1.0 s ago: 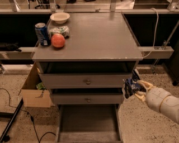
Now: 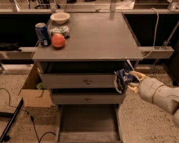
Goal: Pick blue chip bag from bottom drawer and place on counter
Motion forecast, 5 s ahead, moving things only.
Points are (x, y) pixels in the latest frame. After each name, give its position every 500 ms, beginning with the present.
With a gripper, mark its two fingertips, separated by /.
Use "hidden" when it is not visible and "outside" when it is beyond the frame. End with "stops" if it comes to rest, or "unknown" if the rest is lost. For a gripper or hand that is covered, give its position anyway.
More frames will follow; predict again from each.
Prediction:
blue chip bag: (124, 78) (118, 67) (116, 59) (114, 55) (110, 42) (109, 35) (111, 30) (109, 28) (100, 28) (94, 27) (97, 26)
robot gripper: (129, 72)/(128, 86) (123, 61)/(121, 75) (121, 52)/(119, 67) (119, 48)/(118, 63) (115, 36)/(114, 52) (114, 29)/(110, 43) (116, 25)/(111, 39) (114, 23)/(108, 37) (105, 23)/(101, 36) (98, 22)/(95, 34) (103, 22)/(98, 32)

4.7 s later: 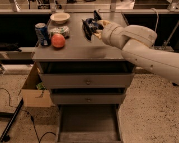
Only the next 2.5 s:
blue chip bag: (92, 27) (100, 26) (104, 26) (106, 26) (106, 26) (105, 27)
robot gripper: (97, 22)/(93, 34) (105, 22)/(100, 32) (111, 24)/(104, 31) (113, 25)/(106, 31) (113, 25)/(106, 31) (112, 25)/(105, 32)

